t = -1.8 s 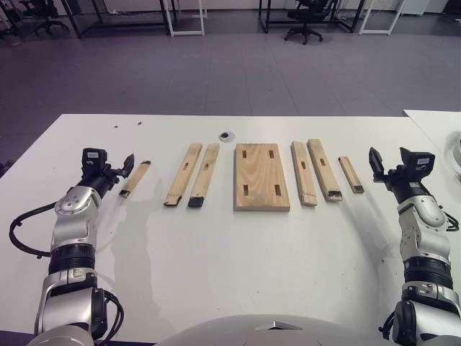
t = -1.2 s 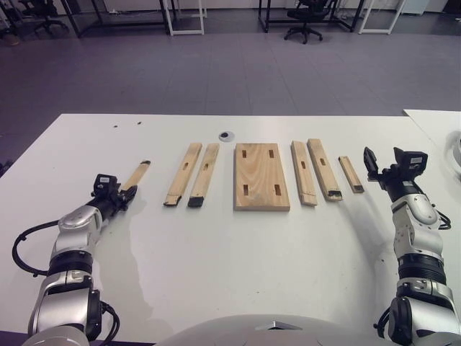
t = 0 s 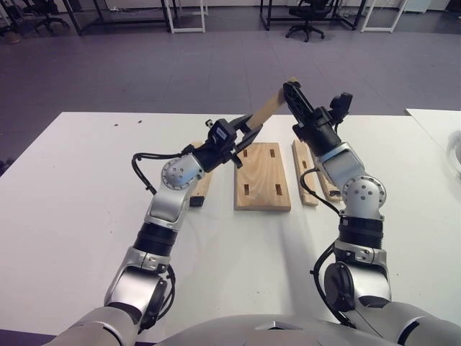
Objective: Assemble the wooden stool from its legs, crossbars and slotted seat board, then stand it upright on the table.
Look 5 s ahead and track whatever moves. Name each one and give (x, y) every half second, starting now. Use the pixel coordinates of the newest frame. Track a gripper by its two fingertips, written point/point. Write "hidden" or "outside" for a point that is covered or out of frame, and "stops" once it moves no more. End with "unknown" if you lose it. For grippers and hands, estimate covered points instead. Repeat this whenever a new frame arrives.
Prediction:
short wooden crossbar: (271, 105) (306, 128) (329, 141) (326, 146) (317, 150) (312, 149) (312, 149) (314, 150) (301, 128) (281, 131) (259, 142)
slotted wooden leg: (304, 173) (304, 173) (304, 172) (305, 172) (306, 173) (306, 173) (306, 172) (307, 173) (285, 148) (259, 147) (234, 154)
left gripper: (252, 115)/(262, 125) (235, 122)/(249, 132) (220, 126)/(237, 136) (215, 129)/(232, 136) (217, 132)/(233, 139) (217, 134)/(234, 141) (218, 133)/(235, 140) (220, 133)/(237, 140) (240, 129)/(249, 130) (230, 131)/(238, 130) (212, 135)/(222, 133)
right gripper: (284, 84)/(293, 81) (314, 110)/(323, 109) (335, 125)/(343, 125) (332, 130)/(340, 130) (318, 135)/(327, 133) (307, 151)/(318, 147) (299, 164)/(314, 160) (301, 177)/(317, 171) (284, 160)/(301, 151) (282, 166)/(297, 155) (285, 180)/(298, 168)

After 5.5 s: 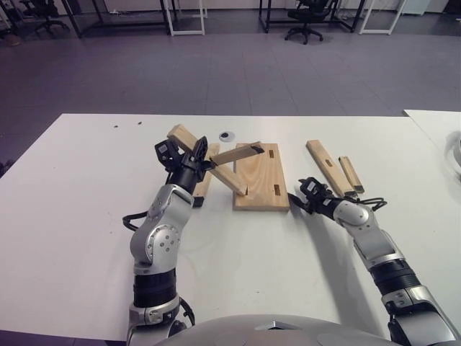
short wooden crossbar: (237, 154) (239, 159) (242, 164) (250, 171) (262, 172) (267, 173) stops
slotted wooden leg: (208, 161) (206, 159) (206, 158) (214, 162) (226, 167) (230, 169) stops
slotted wooden leg: (204, 175) (204, 175) (204, 175) (206, 175) (205, 175) (205, 174) (206, 174) (207, 174) (210, 174) (232, 90) (248, 61)
slotted wooden seat board: (261, 177) (254, 177) (249, 178) (250, 183) (255, 183) stops
left gripper: (193, 138)/(205, 137) (195, 138)/(208, 137) (198, 139)/(213, 138) (208, 139)/(225, 140) (224, 122)/(249, 125) (213, 136)/(239, 140) (195, 165)/(218, 168) (194, 179)/(213, 182) (193, 180)/(212, 183) (210, 105)/(224, 115) (222, 79)/(235, 93)
right gripper: (287, 193)/(299, 180) (278, 197)/(288, 182) (270, 199)/(279, 183) (273, 192)/(282, 178) (285, 185)/(296, 171) (302, 172)/(316, 159) (311, 163)/(327, 152) (307, 165)/(322, 154) (306, 161)/(322, 150) (304, 75)/(319, 76) (300, 25)/(314, 25)

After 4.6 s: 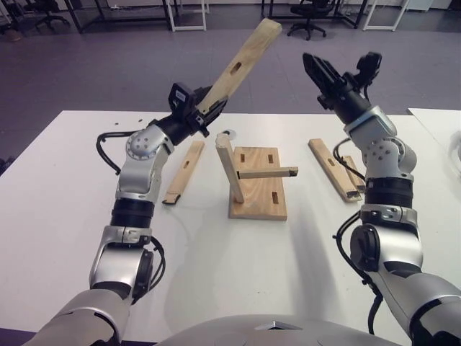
short wooden crossbar: (267, 173) (267, 173) (267, 173) (267, 173) (267, 173) (271, 174) (278, 175) (284, 176) (288, 177) (282, 176) (279, 177)
slotted wooden leg: (230, 169) (230, 169) (230, 169) (230, 169) (230, 169) (236, 171) (244, 174) (253, 176) (258, 178) (248, 174) (245, 172)
slotted wooden leg: (237, 69) (250, 58) (272, 61) (292, 82) (320, 165) (323, 175) (323, 171) (323, 168) (323, 167) (319, 167) (318, 170)
slotted wooden seat board: (257, 184) (257, 184) (257, 184) (257, 184) (257, 184) (259, 184) (263, 185) (267, 186) stops
left gripper: (214, 86)/(228, 98) (224, 77)/(237, 91) (239, 78)/(252, 98) (236, 85)/(250, 108) (211, 90)/(236, 112) (214, 89)/(241, 112) (226, 88)/(255, 110) (238, 87)/(268, 109) (242, 88)/(273, 111) (229, 80)/(259, 106) (228, 67)/(258, 89)
right gripper: (303, 54)/(318, 58) (300, 17)/(313, 16) (301, 17)/(312, 17) (323, 38)/(335, 40) (351, 135)/(362, 138) (342, 150)/(356, 152) (323, 155)/(341, 153) (304, 159)/(326, 153) (293, 163)/(321, 154) (295, 148)/(322, 138) (314, 98)/(336, 90)

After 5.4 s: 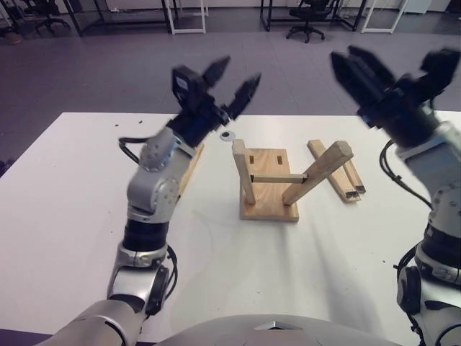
short wooden crossbar: (278, 178) (236, 194) (227, 178) (243, 162) (260, 149) (266, 143) stops
short wooden crossbar: (352, 174) (353, 174) (355, 174) (354, 174) (353, 174) (352, 174) (356, 174) (370, 158) (279, 22) (260, 29) (191, 70)
slotted wooden leg: (243, 172) (206, 173) (214, 153) (251, 142) (286, 137) (295, 138) stops
slotted wooden leg: (318, 173) (264, 208) (238, 203) (233, 178) (233, 152) (237, 137) stops
slotted wooden seat board: (267, 185) (253, 203) (261, 202) (270, 206) (273, 210) (262, 204) (269, 205) stops
left gripper: (230, 56)/(260, 74) (206, 179)/(217, 206) (213, 197)/(220, 224) (222, 186)/(231, 209) (227, 179)/(239, 200) (220, 177)/(236, 196) (223, 179)/(239, 199) (196, 126)/(217, 134) (220, 0)/(238, 0) (224, 0)/(239, 0) (184, 50)/(194, 48)
right gripper: (332, 52)/(349, 47) (284, 154)/(302, 140) (299, 189)/(309, 172) (302, 191)/(310, 172) (309, 187)/(321, 169) (357, 171)/(386, 167) (352, 180)/(372, 178) (366, 168)/(382, 167) (286, 50)/(304, 32) (266, 58)/(284, 37) (293, 89)/(318, 69)

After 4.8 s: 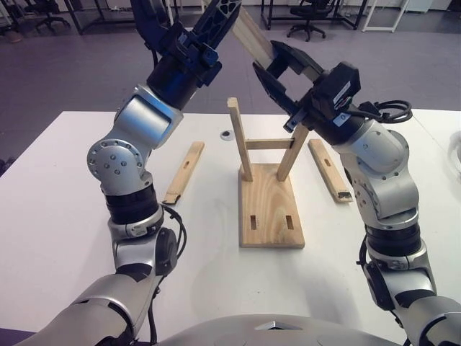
short wooden crossbar: (249, 33) (185, 90) (176, 124) (170, 152) (175, 158) (173, 159) (143, 80) (171, 54) (249, 99) (323, 186) (297, 193)
slotted wooden leg: (184, 174) (182, 174) (178, 176) (176, 177) (176, 180) (177, 179) (176, 99) (213, 73) (277, 117) (352, 202) (335, 187)
left gripper: (227, 0)/(240, 0) (180, 73)/(189, 70) (172, 110)/(181, 109) (165, 145)/(174, 145) (161, 168)/(174, 172) (161, 182)/(175, 190) (158, 124)/(178, 132) (188, 101)/(208, 112) (242, 130)/(256, 149) (227, 156)/(246, 175) (226, 154)/(247, 171)
right gripper: (254, 62)/(272, 40) (305, 103)/(329, 87) (326, 126)/(348, 116) (342, 144)/(362, 139) (339, 145)/(360, 139) (337, 147)/(357, 140) (341, 66)/(359, 67) (333, 31)/(349, 36) (314, 64)/(329, 67) (374, 165)/(386, 171) (337, 153)/(349, 153)

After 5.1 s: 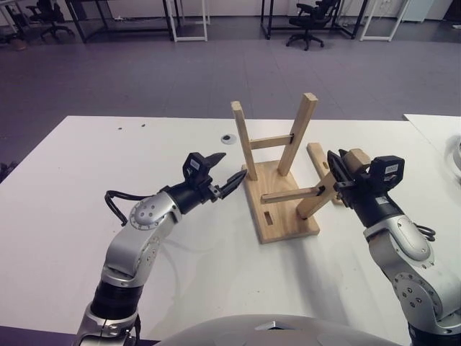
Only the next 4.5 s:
short wooden crossbar: (272, 141) (269, 140) (268, 139) (268, 139) (268, 139) (268, 139) (268, 139) (266, 138) (259, 136) (260, 137)
short wooden crossbar: (292, 195) (289, 192) (285, 192) (285, 192) (285, 192) (285, 192) (285, 192) (274, 190) (249, 185) (247, 181)
slotted wooden leg: (297, 135) (296, 132) (295, 131) (295, 131) (295, 131) (295, 131) (295, 131) (293, 132) (287, 134) (288, 135)
slotted wooden leg: (244, 141) (242, 138) (240, 137) (240, 137) (240, 137) (240, 137) (240, 137) (238, 135) (233, 130) (234, 130)
slotted wooden leg: (332, 185) (331, 180) (328, 182) (328, 182) (328, 182) (328, 182) (328, 182) (317, 182) (290, 184) (287, 184)
slotted wooden leg: (328, 174) (328, 172) (328, 171) (328, 171) (307, 79) (289, 11) (243, 55) (185, 137) (194, 177) (210, 171)
slotted wooden seat board: (277, 200) (276, 199) (273, 198) (273, 198) (273, 198) (273, 198) (273, 198) (267, 197) (253, 195) (252, 194)
left gripper: (226, 154)/(247, 170) (224, 154)/(245, 170) (224, 151)/(244, 167) (228, 152)/(248, 169) (236, 65)/(255, 73) (237, 0)/(255, 0) (204, 35)/(219, 34) (168, 105)/(178, 102) (175, 151)/(185, 147) (199, 144)/(214, 142)
right gripper: (329, 151)/(341, 149) (333, 125)/(347, 123) (335, 169)/(353, 165) (334, 189)/(350, 181) (316, 116)/(341, 96) (300, 62)/(331, 31) (322, 85)/(354, 63) (341, 144)/(368, 134) (279, 210)/(295, 195) (285, 196)/(302, 176)

